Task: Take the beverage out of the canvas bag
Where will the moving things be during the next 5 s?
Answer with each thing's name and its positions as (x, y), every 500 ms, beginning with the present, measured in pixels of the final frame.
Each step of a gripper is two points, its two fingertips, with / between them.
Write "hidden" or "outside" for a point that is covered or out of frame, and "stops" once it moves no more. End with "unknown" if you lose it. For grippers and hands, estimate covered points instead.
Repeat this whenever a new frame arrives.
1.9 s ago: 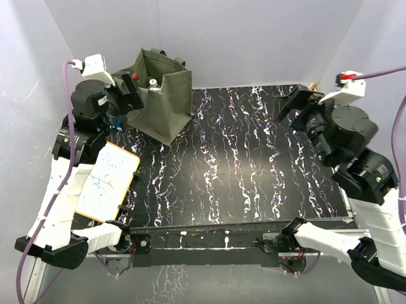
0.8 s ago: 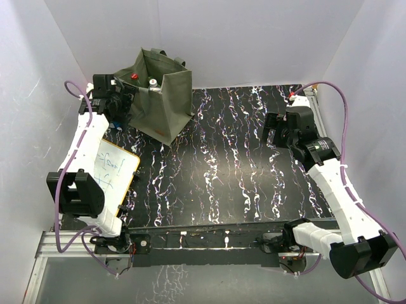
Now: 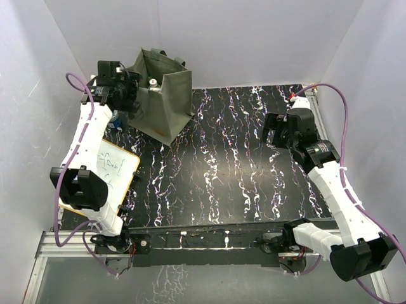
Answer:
olive canvas bag: (159, 96) (159, 96) (160, 97) (164, 99) (171, 112) (180, 128) (182, 143) stops
pineapple juice carton: hidden (162, 108) (162, 108) (167, 110) (175, 123) (181, 142) (180, 162) stops
red-capped cola bottle: hidden hidden hidden hidden hidden (166, 137) (165, 147) stops
green and orange drink bottle: (157, 99) (157, 99) (157, 99) (162, 101) hidden (180, 134) (180, 145) (180, 149) (180, 149) (180, 149) hidden
dark green glass bottle: (155, 95) (155, 95) (155, 95) hidden hidden (176, 127) (179, 136) (180, 139) (180, 139) hidden hidden
robot's left gripper: (140, 102)/(142, 80) (152, 111)/(156, 98) (162, 110)/(163, 108) (176, 118)/(177, 117) (186, 136)/(186, 134) (188, 160)/(189, 159) (171, 180)/(172, 179) (173, 179)/(181, 171) (160, 159)/(176, 145) (155, 162)/(165, 157) (159, 163)/(162, 161)
robot's right gripper: (262, 134)/(286, 137) (257, 135)/(281, 139) (253, 137)/(276, 141) (251, 144)/(273, 149) (251, 151)/(274, 155) (250, 158)/(271, 161) (247, 159)/(268, 163) (240, 148)/(261, 151) (207, 120)/(227, 111) (171, 144)/(185, 124) (171, 159)/(182, 136)

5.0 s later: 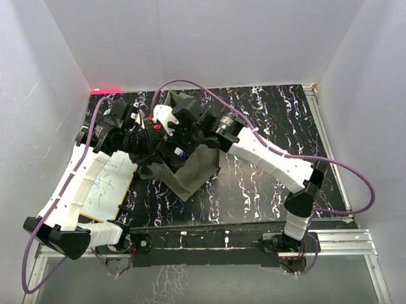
pineapple juice carton: (180, 165) hidden hidden hidden hidden hidden (178, 160) (178, 156) (178, 151) (183, 140) (199, 124)
robot's right gripper: (171, 159)/(182, 136) (175, 165)/(185, 141) (177, 167)/(187, 145) (176, 167)/(186, 146) (177, 164)/(183, 150) (176, 164)/(183, 150) (175, 161)/(184, 149) (173, 153)/(184, 144) (177, 143)/(191, 136) (184, 134)/(200, 129) (202, 114)/(219, 111)

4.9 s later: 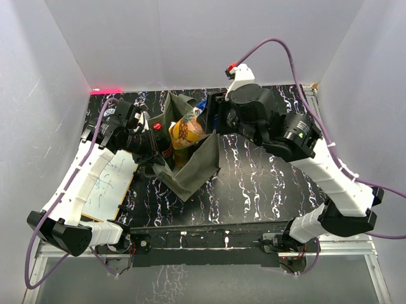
pineapple juice carton: (192, 125) (236, 116) (268, 126) (263, 145) (264, 135) (262, 110) (257, 100) stops
robot's left gripper: (162, 164)/(164, 163) (163, 164)/(165, 163) (163, 164)/(165, 163) (164, 161)/(166, 160) (158, 163)/(166, 159) (144, 152)/(167, 149) (137, 142)/(162, 142) (138, 143)/(163, 143) (137, 144)/(161, 144) (137, 145)/(161, 145) (137, 150)/(162, 144)
robot's right gripper: (199, 118)/(216, 115) (235, 102)/(253, 100) (284, 116)/(303, 116) (251, 157)/(268, 153) (266, 123)/(281, 124) (261, 97)/(275, 98) (255, 90)/(268, 89) (254, 91)/(267, 89) (250, 86)/(271, 84) (250, 83)/(272, 84) (249, 101)/(271, 105)

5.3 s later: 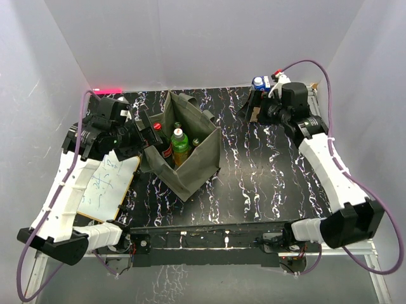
red-capped cola bottle: (164, 149) (164, 149) (164, 149) (164, 149) (164, 149) (164, 148) (163, 143) (162, 137) (162, 127) (169, 114) (198, 100)
robot's left gripper: (138, 153)/(161, 141) (143, 162)/(158, 150) (146, 164)/(156, 157) (146, 163)/(155, 159) (146, 162)/(155, 158) (146, 162)/(155, 159) (147, 164)/(156, 160) (149, 169)/(157, 164) (149, 167)/(157, 162) stops
robot's right gripper: (237, 113)/(257, 116) (192, 135)/(205, 123) (166, 146)/(175, 131) (157, 148)/(163, 133) (151, 142)/(158, 129) (149, 138)/(154, 130) (152, 132)/(159, 126) (150, 116)/(158, 113) (153, 101)/(163, 99) (159, 91)/(169, 89) (200, 61)/(212, 60)

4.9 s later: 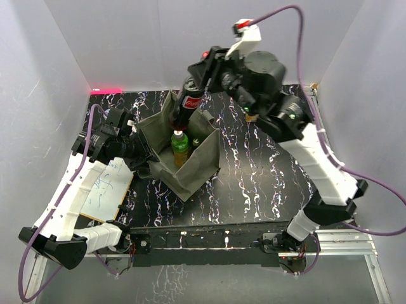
red-capped cola bottle: (190, 99) (250, 107) (256, 160) (253, 157) (257, 129) (258, 118) (257, 112) stops
robot's left gripper: (149, 165)/(158, 160) (150, 165)/(158, 160) (151, 165)/(160, 161) (151, 165)/(159, 161) (151, 162)/(160, 159) (150, 157)/(159, 156) (148, 156)/(158, 155) (148, 156)/(158, 155) (149, 154)/(159, 153) (153, 161)/(163, 157) (158, 164)/(166, 159)
robot's right gripper: (190, 66)/(202, 65) (259, 69)/(271, 69) (257, 137)/(268, 136) (254, 133)/(263, 132) (262, 107)/(270, 107) (258, 92)/(265, 91) (258, 89)/(266, 89) (259, 89)/(268, 88) (258, 84)/(282, 84) (257, 124)/(281, 123) (237, 132)/(253, 123)

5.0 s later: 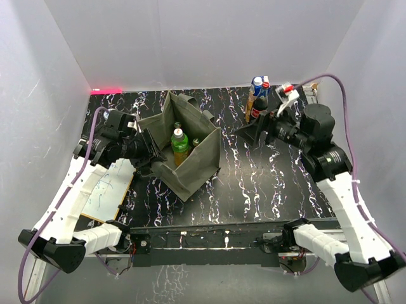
green and orange drink bottle: (180, 149) (180, 149) (180, 149) (180, 149) (180, 149) (179, 147) (178, 139) (190, 125) (220, 129) (251, 157) (253, 144)
robot's right gripper: (235, 130)/(251, 122) (174, 140)/(187, 129) (169, 135)/(184, 123) (171, 142)/(182, 131) (172, 142)/(183, 131) (173, 135)/(178, 131) (171, 128)/(177, 124) (185, 103)/(193, 100) (244, 93)/(253, 91) (254, 132)/(263, 130) (254, 125)/(263, 124)

